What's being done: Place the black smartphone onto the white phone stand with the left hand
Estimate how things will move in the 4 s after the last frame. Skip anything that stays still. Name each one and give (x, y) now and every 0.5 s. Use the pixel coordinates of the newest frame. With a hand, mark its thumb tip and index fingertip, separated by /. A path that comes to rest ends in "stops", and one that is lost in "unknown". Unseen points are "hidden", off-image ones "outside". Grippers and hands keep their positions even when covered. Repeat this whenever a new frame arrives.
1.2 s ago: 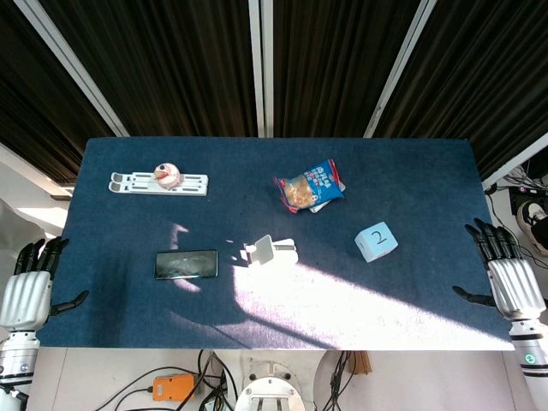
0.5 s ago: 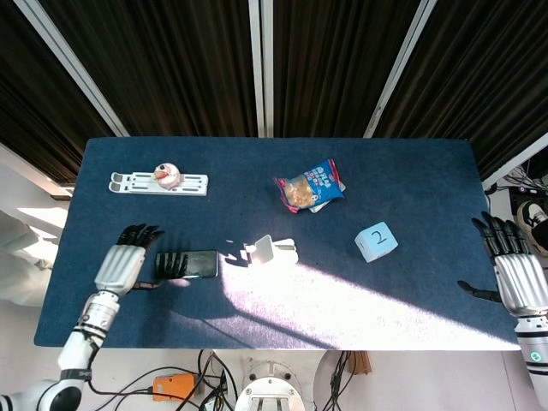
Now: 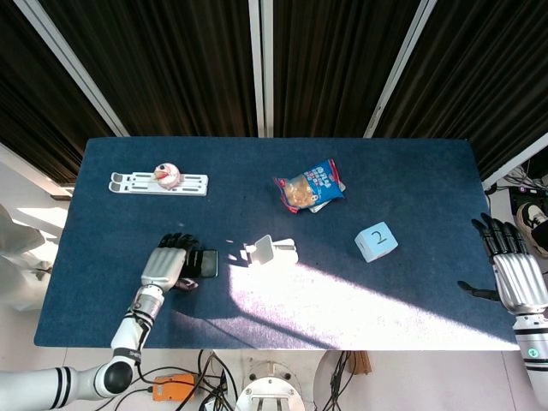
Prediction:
black smartphone: (186, 265) (186, 265) (190, 263) (201, 249) (231, 239) (258, 240) (263, 241) (264, 243) (267, 245)
left robot hand: (196, 285)/(197, 242) (200, 283)/(198, 245) (203, 280)/(201, 244) (213, 265)/(209, 230) (241, 255)/(236, 218) (269, 254)/(262, 219) (274, 255)/(266, 221) (275, 257)/(267, 223) (278, 259)/(266, 217)
right robot hand: (458, 283)/(473, 220) (458, 283)/(472, 221) (459, 285)/(473, 222) (460, 287)/(475, 224) (462, 288)/(478, 226) stops

